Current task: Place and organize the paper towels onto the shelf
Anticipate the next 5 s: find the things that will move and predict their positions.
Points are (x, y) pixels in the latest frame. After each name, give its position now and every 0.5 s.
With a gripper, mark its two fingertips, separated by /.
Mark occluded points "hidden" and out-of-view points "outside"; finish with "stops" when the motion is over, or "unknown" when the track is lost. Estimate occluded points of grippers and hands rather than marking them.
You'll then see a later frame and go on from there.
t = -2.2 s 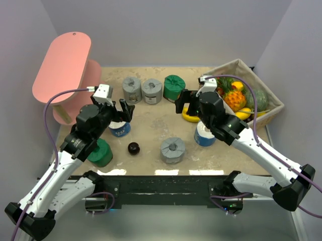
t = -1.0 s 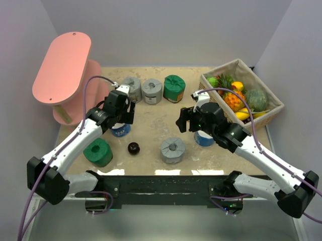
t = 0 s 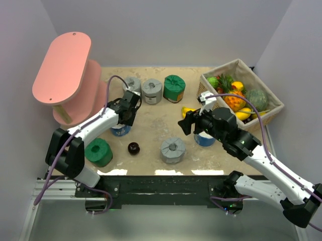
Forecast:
blue-wrapped paper roll: (119, 126) (111, 86) (86, 52) (62, 39) (69, 41) (84, 52) (100, 63) (103, 68) (97, 70) (94, 70) (94, 69)
robot's left gripper: (121, 120)/(128, 123) (118, 84)/(126, 86) (85, 47)/(96, 47) (76, 39)/(86, 39) (70, 34)/(81, 35) (104, 40)/(114, 43) (114, 68)/(122, 72) (109, 68)/(116, 71) (103, 70)/(109, 74) (96, 67)/(105, 72) (95, 66)/(104, 71)
robot's right gripper: (179, 122)/(192, 116) (179, 120)/(191, 114) (180, 120)/(193, 114) (181, 120)/(194, 114) (182, 120)/(195, 114) (182, 120)/(195, 114) (183, 120)/(196, 113) (183, 120)/(196, 113) (183, 120)/(197, 113) (186, 120)/(200, 113) (186, 120)/(200, 113)

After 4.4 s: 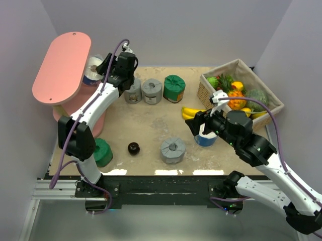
blue-wrapped paper roll: (94, 70) (94, 69) (93, 68) (93, 68) (93, 68) (90, 68) (86, 69) (83, 69) stops
robot's left gripper: (97, 68)/(105, 73) (95, 66)/(104, 71) (93, 63)/(102, 68) (102, 59)/(112, 65) (113, 62)/(116, 64) (102, 65)/(104, 66) (94, 65)/(96, 66) (93, 67)/(95, 68) (111, 64)/(115, 66) (129, 64)/(146, 72) (124, 86)/(142, 92)
robot's right gripper: (186, 120)/(200, 113) (186, 120)/(200, 113) (186, 120)/(200, 113) (186, 120)/(200, 113) (185, 121)/(199, 114) (185, 121)/(199, 114) (185, 121)/(199, 114) (185, 121)/(199, 114) (186, 121)/(200, 116) (190, 124)/(204, 122) (189, 127)/(201, 125)

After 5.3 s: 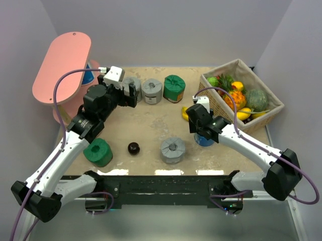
blue-wrapped paper roll: (205, 134) (205, 134) (205, 134) (201, 118) (169, 107) (150, 113) (146, 119) stops
robot's left gripper: (119, 85)/(138, 91) (118, 84)/(137, 89) (117, 85)/(136, 90) (110, 84)/(130, 88) (101, 83)/(122, 86) (95, 82)/(117, 84) (96, 82)/(118, 84) (117, 80)/(136, 85) (142, 97)/(156, 107) (147, 108)/(159, 117) (147, 117)/(157, 124)
robot's right gripper: (195, 126)/(207, 125) (195, 129)/(207, 128) (196, 130)/(205, 128) (196, 119)/(205, 118) (163, 97)/(171, 94) (138, 118)/(145, 115) (133, 111)/(148, 104) (164, 117)/(182, 110) (181, 119)/(200, 113) (187, 121)/(206, 115) (187, 121)/(206, 115)

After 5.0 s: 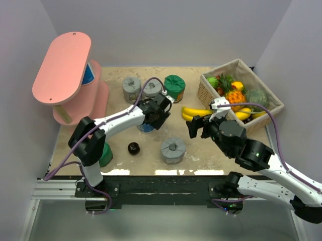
blue-wrapped paper roll: (146, 119) (142, 115) (129, 90) (100, 83) (90, 86) (86, 87) (85, 87) (87, 87) (83, 88) (77, 90) (75, 91)
robot's left gripper: (147, 118)/(156, 125) (146, 118)/(153, 123) (131, 93)/(139, 97) (106, 84)/(115, 87) (96, 87)/(105, 89) (90, 84)/(102, 88) (89, 72)/(103, 76) (106, 74)/(114, 77) (100, 85)/(104, 87) (90, 88)/(95, 89) (89, 88)/(95, 90)

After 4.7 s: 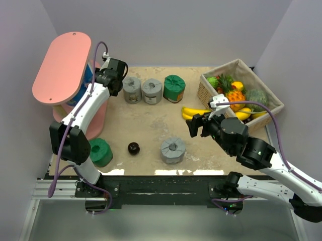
gray-wrapped paper roll: (173, 150) (173, 150) (173, 150) (173, 150) (173, 150) (171, 146) (162, 128) (123, 61) (87, 38) (78, 37) (72, 38)
robot's left gripper: (88, 88)/(93, 90) (103, 86)/(112, 89) (136, 96)/(150, 103) (164, 133)/(173, 146) (175, 146)/(181, 160) (174, 151)/(178, 159) (167, 133)/(170, 137) (126, 59)/(132, 61) (93, 37)/(101, 37) (84, 36)/(91, 37) (77, 37)/(87, 38)
robot's right gripper: (187, 120)/(204, 113) (186, 120)/(202, 113) (187, 125)/(203, 119) (198, 120)/(215, 116) (209, 115)/(226, 113) (208, 115)/(226, 113) (208, 115)/(226, 113) (199, 118)/(216, 115) stops

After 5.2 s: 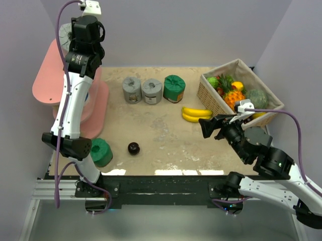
gray-wrapped paper roll: (152, 91) (152, 91) (152, 91) (152, 91) (152, 91) (152, 91) (152, 91) (152, 91) (151, 91) (148, 84) (129, 68)
robot's left gripper: (76, 36)/(87, 37) (68, 28)/(83, 28) (94, 32)/(108, 34) (143, 64)/(155, 68) (158, 87)/(167, 92) (155, 86)/(165, 91) (153, 83)/(163, 89) (153, 88)/(161, 93) (154, 89)/(159, 92) (152, 82)/(157, 85) (134, 67)/(141, 69)
robot's right gripper: (199, 118)/(217, 114) (200, 118)/(218, 114) (198, 118)/(216, 113) (193, 122)/(211, 117) (197, 121)/(214, 116) stops

